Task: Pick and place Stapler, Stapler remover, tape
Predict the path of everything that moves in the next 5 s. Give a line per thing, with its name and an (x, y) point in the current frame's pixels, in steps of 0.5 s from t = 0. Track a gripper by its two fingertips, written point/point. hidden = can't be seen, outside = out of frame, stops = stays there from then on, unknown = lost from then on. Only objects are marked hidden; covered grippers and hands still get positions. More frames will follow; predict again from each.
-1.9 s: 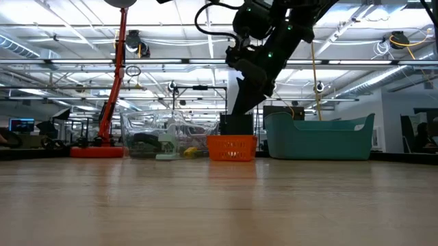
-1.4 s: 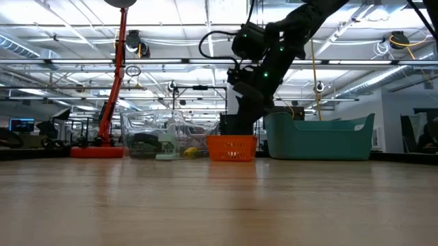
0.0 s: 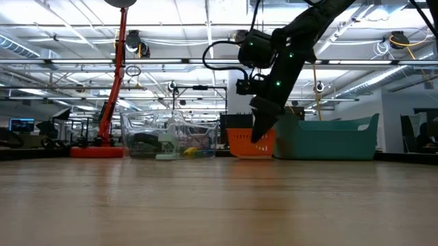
small orange basket: (250, 143) (254, 144) (257, 145) stops
robot's left gripper: outside outside outside outside outside outside (226, 1)/outside (226, 0)/outside (215, 16)/outside (153, 71)/(161, 69) (97, 113)/(99, 115)
robot's right gripper: (256, 143)/(256, 143) (260, 144)/(261, 144) (262, 144)/(262, 144) (271, 155)/(271, 154) (269, 153)/(269, 153) (269, 150)/(269, 150) (269, 151)/(269, 149) (250, 115)/(252, 112) (268, 69)/(271, 72) (317, 21)/(320, 33) (325, 13)/(326, 27)

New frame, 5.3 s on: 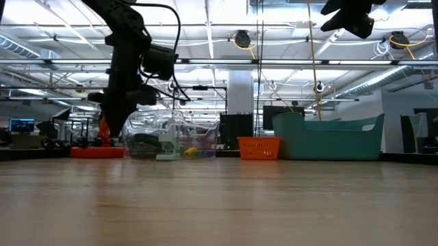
clear plastic bin with staplers: (170, 136) (191, 136) (195, 136) (202, 134) (204, 136) (202, 136) (202, 136) (202, 136) (205, 136) stops
robot's left gripper: (114, 137)/(114, 137) (165, 132)/(165, 132) (194, 129)/(194, 129) (218, 118)/(218, 118) (237, 121)/(237, 121) (204, 94)/(204, 94) (162, 133)/(162, 133) (171, 135)/(171, 135) (183, 132)/(183, 132) (179, 111)/(179, 111) (218, 65)/(218, 65)
robot's right gripper: (324, 14)/(325, 29) (318, 9)/(319, 25) (317, 8)/(318, 24) (315, 7)/(316, 23) (315, 7)/(316, 23) (315, 7)/(316, 23) (315, 4)/(316, 20) outside/(319, 13) outside/(320, 14) outside/(321, 15) outside/(323, 13)

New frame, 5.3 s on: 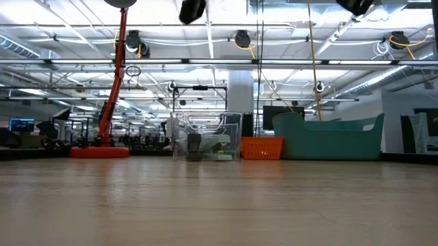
robot's left gripper: (249, 4)/(249, 4) outside outside outside outside (187, 36)/(187, 36) (147, 65)/(147, 65) (135, 73)/(135, 73) (131, 76)/(131, 76) (132, 72)/(132, 72) (122, 62)/(122, 62)
robot's right gripper: outside outside (413, 16)/(413, 16) (393, 29)/(393, 29) (382, 63)/(382, 63) (382, 66)/(382, 66) (377, 67)/(377, 67) (372, 68)/(372, 68) stops

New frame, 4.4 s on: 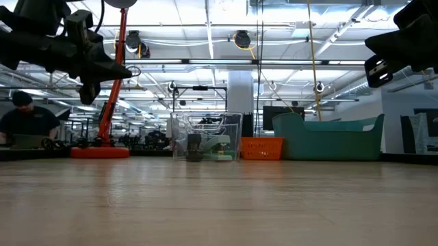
robot's left gripper: (133, 74)/(133, 74) (126, 58)/(126, 58) (115, 65)/(115, 65) (116, 81)/(116, 81) (117, 85)/(117, 85) stops
robot's right gripper: (373, 68)/(373, 68) (373, 68)/(373, 68) (373, 68)/(373, 69) (373, 76)/(373, 76) (362, 116)/(362, 116) (344, 83)/(344, 83) (346, 71)/(346, 71) (346, 67)/(346, 67) stops

